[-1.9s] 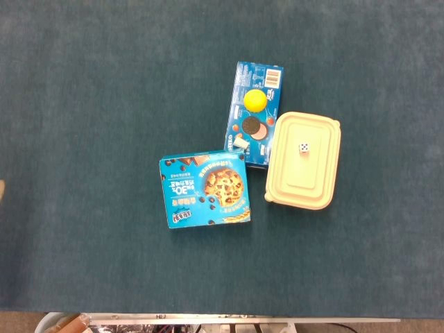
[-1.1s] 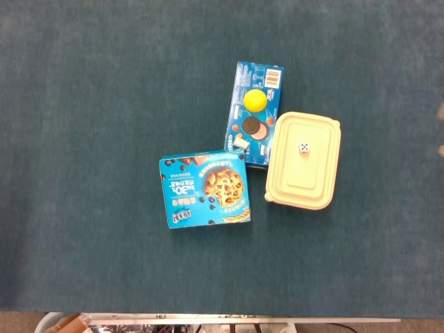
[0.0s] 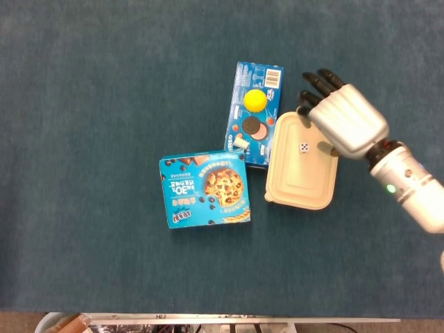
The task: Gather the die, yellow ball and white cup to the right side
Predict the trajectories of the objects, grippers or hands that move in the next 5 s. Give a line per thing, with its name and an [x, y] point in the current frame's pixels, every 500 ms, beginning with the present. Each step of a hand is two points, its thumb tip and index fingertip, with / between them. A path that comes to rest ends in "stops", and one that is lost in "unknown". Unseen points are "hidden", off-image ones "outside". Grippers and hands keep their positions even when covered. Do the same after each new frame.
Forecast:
white die: [304, 148] [304, 148] [304, 148] [304, 148] [304, 148] [303, 147] [300, 146] [302, 142] [326, 111] [342, 105] [352, 108]
right robot hand: [320, 145]/[308, 126] [315, 151]/[303, 133] [311, 152]/[301, 138] [312, 153]/[302, 140] [311, 155]/[301, 141] [308, 153]/[298, 141] [305, 152]/[296, 142] [306, 148]/[297, 138] [331, 118]/[322, 106] [346, 112]/[338, 100] [356, 113]/[344, 94]

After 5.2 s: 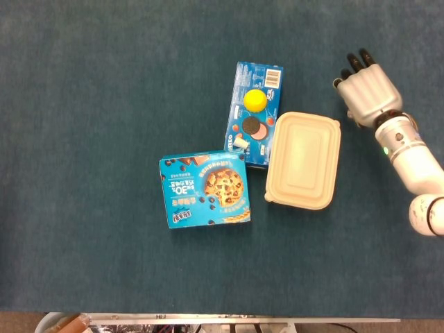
white die: [352, 113] hidden [381, 117] [381, 117] [381, 117] [381, 117] [381, 117] [381, 117] [381, 117] hidden hidden
yellow ball: [255, 101] [255, 101] [255, 101] [255, 101] [255, 101] [256, 101] [257, 101] [267, 93] [321, 85] [336, 95] [341, 98]
right robot hand: [357, 117]/[340, 91] [325, 106]/[307, 74] [296, 109]/[273, 74] [276, 111]/[252, 77] [266, 111]/[244, 81] [262, 111]/[243, 86] [263, 110]/[247, 90] [274, 104]/[259, 83] [328, 97]/[314, 74] [342, 107]/[328, 84] [349, 110]/[333, 80]

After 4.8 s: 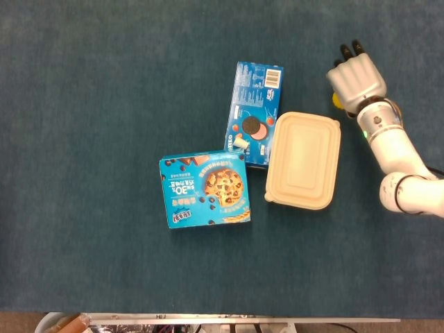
right robot hand: [349, 110]/[335, 88] [350, 110]/[330, 71] [293, 125]/[271, 92] [294, 164]/[261, 137] [295, 196]/[257, 175] [295, 227]/[253, 211] [295, 254]/[250, 242] [300, 257]/[256, 245] [286, 247]/[243, 234] [262, 234]/[221, 220] [245, 221]/[203, 204]

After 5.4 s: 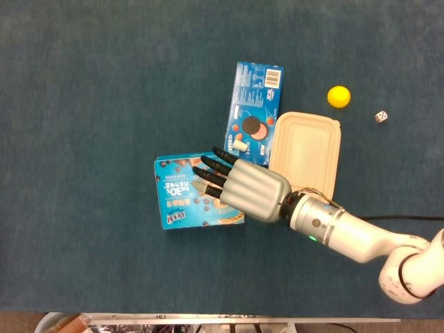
small white cup: [239, 146] [239, 146] [239, 146] [238, 149] [236, 154] [236, 170] hidden hidden [264, 185] stops
light blue chocolate chip cookie box: [200, 190] [198, 189] [185, 187] [180, 184] [180, 183] [180, 183] [173, 180] stops
right robot hand: [243, 210]/[194, 183] [236, 214]/[180, 186] [221, 209]/[163, 180] [209, 206]/[148, 173] [225, 214]/[168, 185] [219, 207]/[165, 177] [210, 191]/[158, 154] [247, 173]/[190, 131] [294, 163]/[233, 120] [331, 179]/[274, 147] [338, 187]/[285, 154]

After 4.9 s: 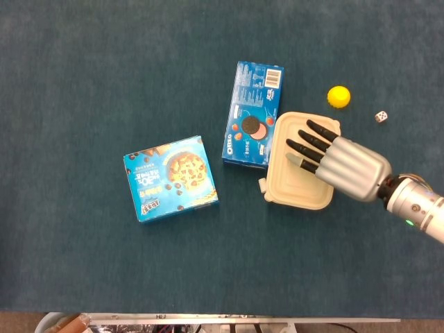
small white cup: [264, 185] [264, 185] [263, 186] [259, 187] [253, 189] [253, 189] [253, 189] [253, 189] [253, 189] hidden hidden
blue Oreo box: [253, 115] [253, 115] [253, 115] [250, 113] [244, 111] [230, 97] [218, 87] [215, 83] stops
beige lidded container: [303, 160] [303, 160] [301, 158] [295, 150] [285, 142] [268, 128] [253, 117] stops
right robot hand: [340, 187]/[287, 155] [332, 187]/[279, 154] [325, 187]/[271, 153] [316, 182]/[262, 146] [305, 173]/[254, 133] [287, 159]/[237, 115] [268, 150]/[219, 105] [266, 156]/[215, 114] [276, 183]/[225, 154] [271, 208]/[240, 197] [272, 215]/[241, 207]

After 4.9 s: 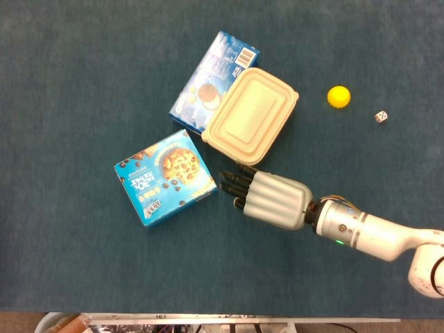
small white cup: hidden [253, 189] [254, 188] [258, 187] [258, 187] [260, 186] [270, 183] hidden [282, 180] [296, 174] [296, 174]
right robot hand: [269, 214]/[239, 206] [280, 217]/[249, 209] [286, 215]/[255, 205] [297, 212]/[262, 201] [289, 213]/[257, 203] [289, 212]/[257, 201] [307, 211]/[273, 198] [298, 213]/[262, 198] [313, 210]/[276, 192] [333, 205]/[298, 184] [318, 206]/[283, 186]

